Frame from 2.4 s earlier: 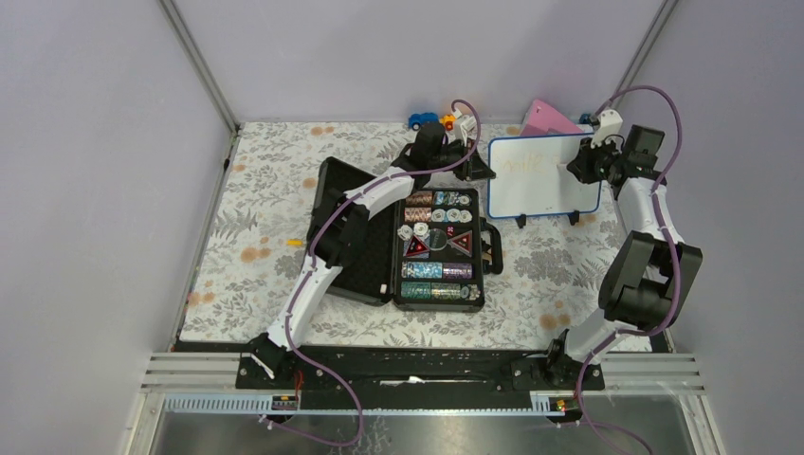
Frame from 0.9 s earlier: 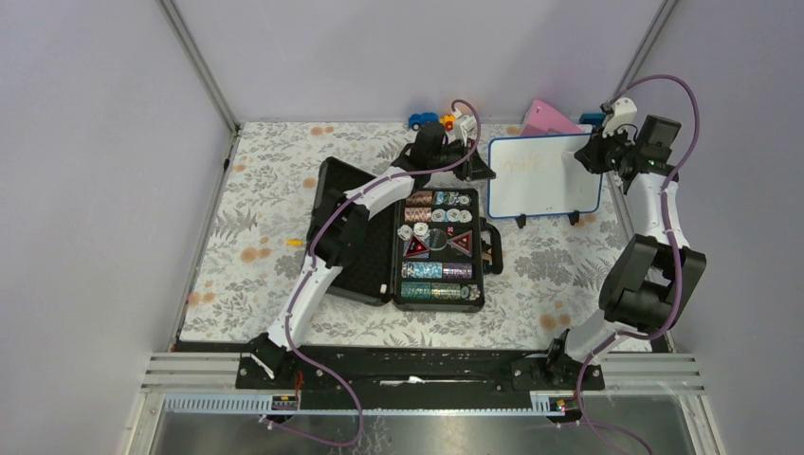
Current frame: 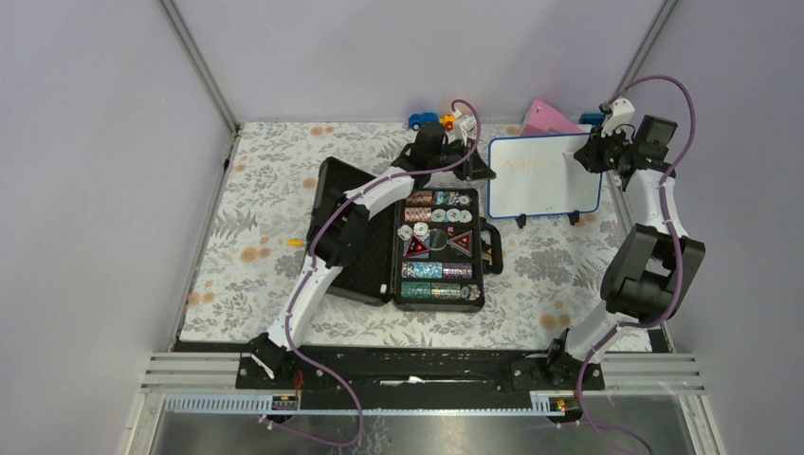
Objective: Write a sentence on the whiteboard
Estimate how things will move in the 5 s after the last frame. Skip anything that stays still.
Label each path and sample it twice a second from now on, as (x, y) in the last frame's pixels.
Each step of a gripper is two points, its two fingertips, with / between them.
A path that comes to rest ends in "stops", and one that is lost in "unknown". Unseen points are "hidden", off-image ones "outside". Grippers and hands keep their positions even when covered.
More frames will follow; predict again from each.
white marker pen: (573, 155) (568, 168) (568, 170) (571, 166) (574, 161) (575, 163) (575, 169) (580, 164) stops
robot's right gripper: (575, 154)/(577, 154) (571, 169)/(573, 168) (572, 169)/(575, 168) (576, 160)/(578, 160) (577, 160)/(579, 159) (579, 160)/(581, 159) (576, 172)/(578, 171) (585, 162)/(587, 161) stops

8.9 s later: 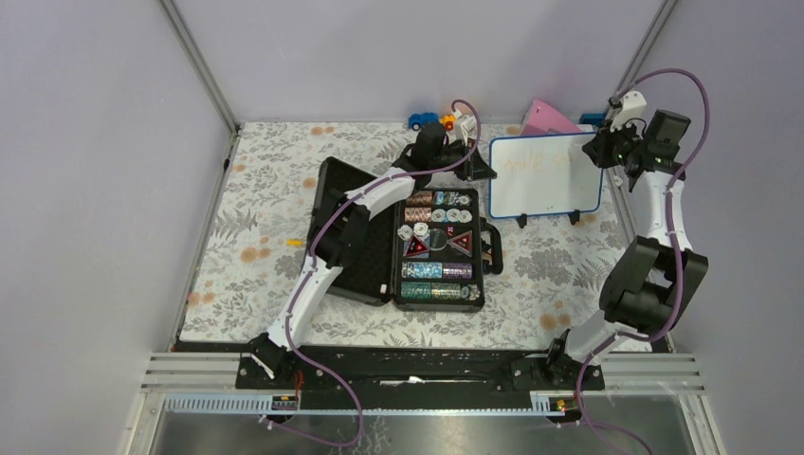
white marker pen: (582, 148) (583, 153) (584, 157) (585, 162) (585, 165) (584, 168) (587, 162) (591, 161) stops
robot's right gripper: (584, 147)/(586, 146) (592, 151)/(594, 150) (589, 158)/(591, 158) (588, 162)/(590, 161) (586, 168)/(588, 167) (587, 166)/(589, 166) (590, 160)/(592, 159) (591, 161)/(593, 160) (589, 171)/(591, 170) (601, 161)/(604, 161) (599, 161)/(601, 160)

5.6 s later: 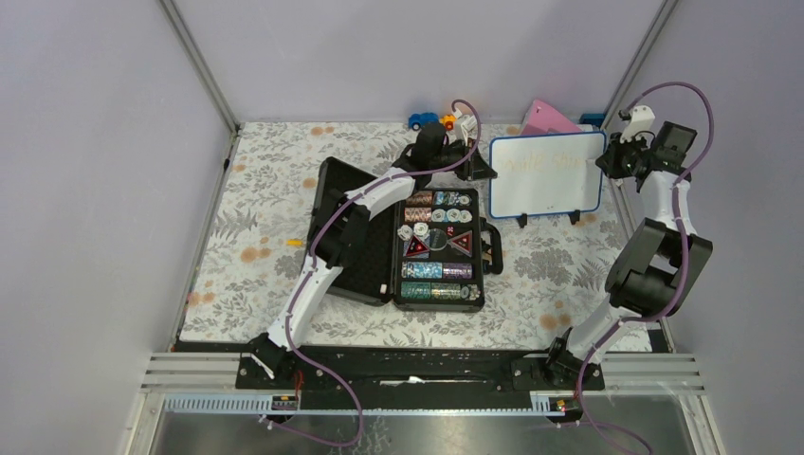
white marker pen: (595, 161) (596, 156) (591, 159) (589, 168) (593, 167) (591, 163) (573, 166) (545, 178) (531, 181) (519, 187) (517, 192)
robot's left gripper: (495, 173)/(496, 174) (495, 173)/(496, 174) (495, 173)/(496, 174) (495, 173)/(496, 173) (495, 173)/(496, 173) (488, 171)/(502, 176) (463, 149)/(478, 157) (460, 156)/(471, 162) (465, 168)/(473, 170) (474, 167)/(480, 169) (485, 174)/(490, 176)
robot's right gripper: (598, 161)/(600, 161) (601, 156)/(603, 155) (595, 155)/(597, 155) (592, 168)/(594, 168) (602, 167)/(604, 166) (598, 160)/(600, 159) (574, 161)/(576, 160) (544, 179)/(546, 179) (533, 181)/(535, 180) (520, 185)/(522, 184) (518, 192)/(520, 191)

